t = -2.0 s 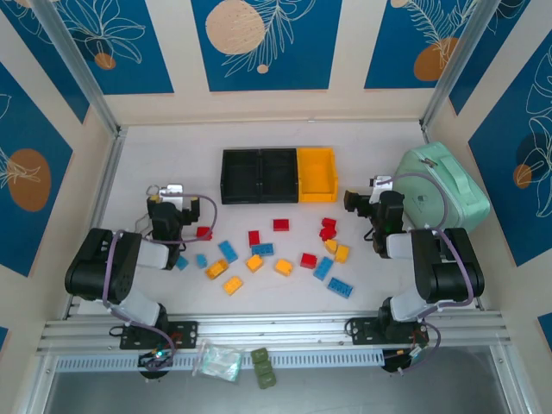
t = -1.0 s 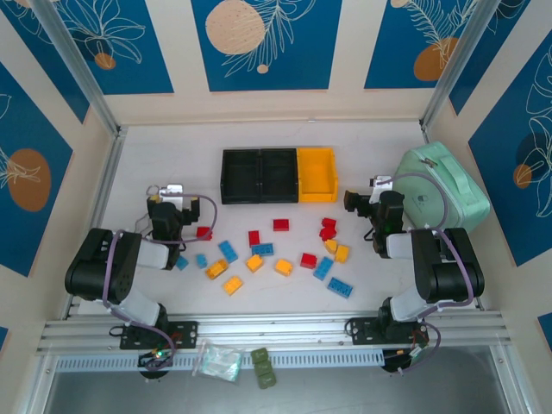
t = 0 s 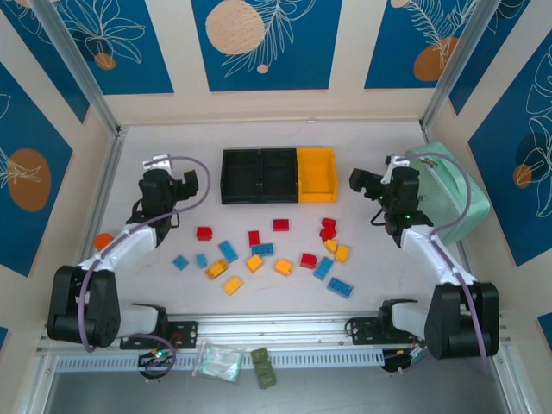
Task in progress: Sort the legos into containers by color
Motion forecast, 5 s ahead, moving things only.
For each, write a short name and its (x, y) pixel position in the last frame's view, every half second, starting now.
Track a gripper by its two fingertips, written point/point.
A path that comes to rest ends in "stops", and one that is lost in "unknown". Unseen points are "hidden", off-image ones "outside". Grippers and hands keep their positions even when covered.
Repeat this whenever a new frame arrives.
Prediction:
yellow lego brick: (342, 254) (342, 254) (342, 254) (342, 254) (342, 254) hidden hidden (314, 183) (314, 185) hidden (314, 185)
robot's left gripper: (156, 179)/(187, 173) (201, 209)/(219, 203) (238, 248)/(256, 248) (243, 252)/(262, 253) (246, 253)/(265, 255) (247, 253)/(267, 254) (247, 243)/(266, 243) (242, 243)/(262, 243) (241, 245)/(261, 244) (237, 247)/(258, 245) (224, 253)/(246, 252)
robot's right gripper: (360, 173)/(388, 180) (352, 210)/(368, 221) (340, 251)/(359, 259) (334, 255)/(352, 262) (339, 257)/(349, 260) (343, 249)/(351, 251) (323, 202)/(331, 204) (314, 185)/(322, 187) (313, 187)/(324, 189) (313, 185)/(326, 188) (316, 213)/(329, 215)

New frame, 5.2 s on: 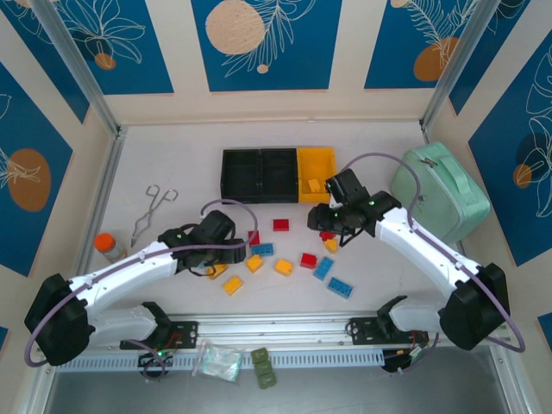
robot's left gripper: (216, 252)/(239, 250) (202, 248)/(225, 245) (195, 235)/(218, 232) (205, 230)/(213, 229) (227, 210)/(237, 210) (265, 191)/(274, 191) (273, 186)/(282, 187) (272, 188)/(285, 190) (271, 186)/(286, 189) (237, 208)/(256, 211) (187, 245)/(208, 240)
robot's right gripper: (314, 223)/(328, 225) (304, 240)/(318, 242) (305, 247)/(319, 249) (305, 245)/(319, 247) (306, 244)/(320, 246) (311, 243)/(325, 246) (315, 244)/(329, 247) (317, 243)/(330, 247) (317, 242)/(331, 246) (306, 243)/(320, 244) (280, 250)/(295, 247)

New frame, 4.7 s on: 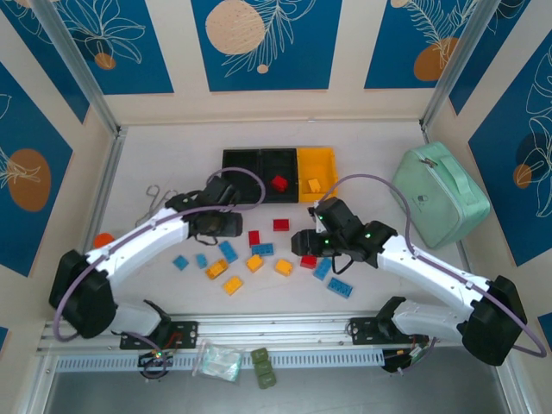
small blue lego brick: (180, 262) hidden hidden hidden hidden hidden hidden hidden (244, 191) hidden (244, 191)
robot's left gripper: (217, 226)/(235, 226) (175, 256)/(196, 249) (168, 271)/(187, 260) (177, 264)/(188, 257) (180, 260)/(187, 256) (195, 229)/(202, 226) (228, 198)/(236, 196) (236, 190)/(243, 189) (234, 189)/(247, 187) (236, 191)/(251, 189) (239, 216)/(255, 216)
robot's right gripper: (296, 245)/(311, 244) (275, 252)/(290, 248) (272, 252)/(287, 248) (271, 252)/(286, 249) (271, 252)/(286, 248) (272, 249)/(287, 246) (276, 246)/(291, 243) (282, 248)/(298, 245) (283, 248)/(299, 245) (287, 245)/(304, 244) (314, 241)/(333, 244)

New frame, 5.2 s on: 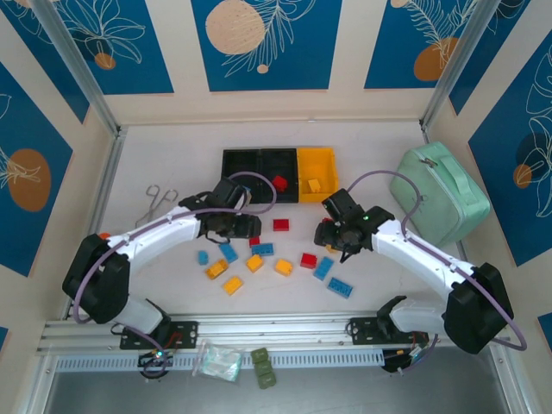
rounded yellow lego brick: (331, 246) (331, 246) hidden hidden hidden hidden hidden hidden hidden (320, 181) (320, 181)
robot's left gripper: (241, 230)/(257, 231) (248, 242)/(264, 243) (250, 243)/(266, 244) (252, 243)/(267, 244) (250, 246)/(266, 246) (249, 248)/(265, 248) (249, 249)/(265, 248) (246, 245)/(262, 245) (241, 249)/(258, 249) (238, 254)/(255, 255) (239, 255)/(255, 255)
robot's right gripper: (323, 239)/(342, 243) (325, 243)/(343, 246) (327, 246)/(336, 247) (327, 234)/(336, 235) (320, 196)/(329, 197) (321, 184)/(330, 185) (322, 185)/(335, 185) (316, 184)/(332, 185) (316, 216)/(336, 218) (301, 251)/(321, 253) (300, 261)/(315, 262)

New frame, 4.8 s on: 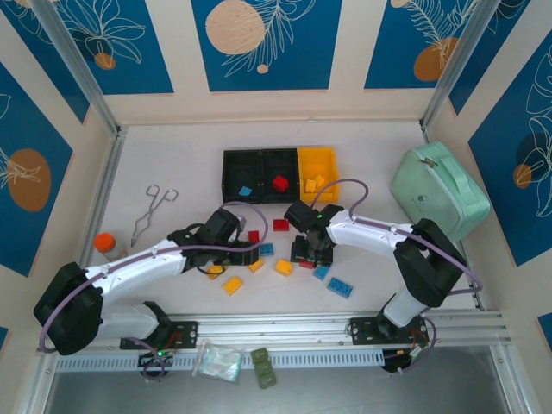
red lego brick: (307, 260) (303, 259) (294, 233) (285, 208) (277, 188) stops
robot's left gripper: (239, 255)/(255, 255) (239, 255)/(255, 255) (239, 253)/(255, 252) (237, 249)/(254, 247) (235, 242)/(252, 240) (235, 242)/(252, 240) (234, 244)/(251, 241) (238, 244)/(254, 242) (252, 248)/(268, 248) stops
robot's right gripper: (300, 260)/(318, 262) (299, 258)/(311, 259) (289, 227)/(300, 228) (280, 193)/(291, 194) (274, 187)/(285, 189) (271, 187)/(285, 189) (270, 185)/(285, 187) (283, 196)/(301, 198) (317, 222)/(341, 227) (319, 226)/(342, 234) (326, 233)/(337, 238)

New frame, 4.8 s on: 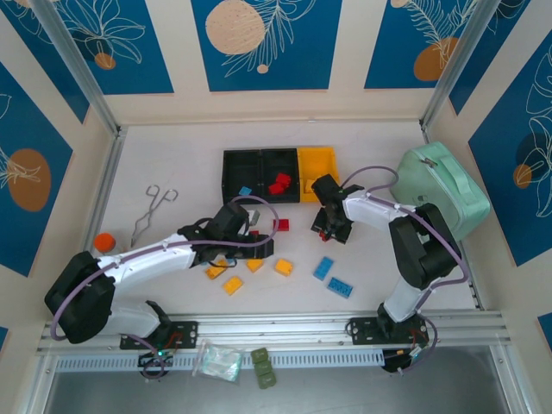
red lego brick: (328, 234) (328, 232) hidden hidden (276, 173) stops
robot's left gripper: (256, 249)/(272, 249) (257, 248)/(273, 248) (245, 250)/(262, 249) (233, 244)/(250, 242) (228, 240)/(246, 237) (227, 243)/(245, 239) (226, 244)/(243, 241) (211, 251)/(230, 247) (193, 255)/(212, 250) (195, 257)/(209, 254) (200, 255)/(205, 254)
robot's right gripper: (322, 231)/(338, 237) (330, 237)/(338, 240) (317, 220)/(325, 222) (287, 193)/(296, 194) (274, 175)/(282, 176) (269, 175)/(281, 177) (269, 178)/(282, 180) (273, 185)/(286, 187) (282, 226)/(295, 226) (284, 232)/(297, 233) (281, 235)/(294, 236)

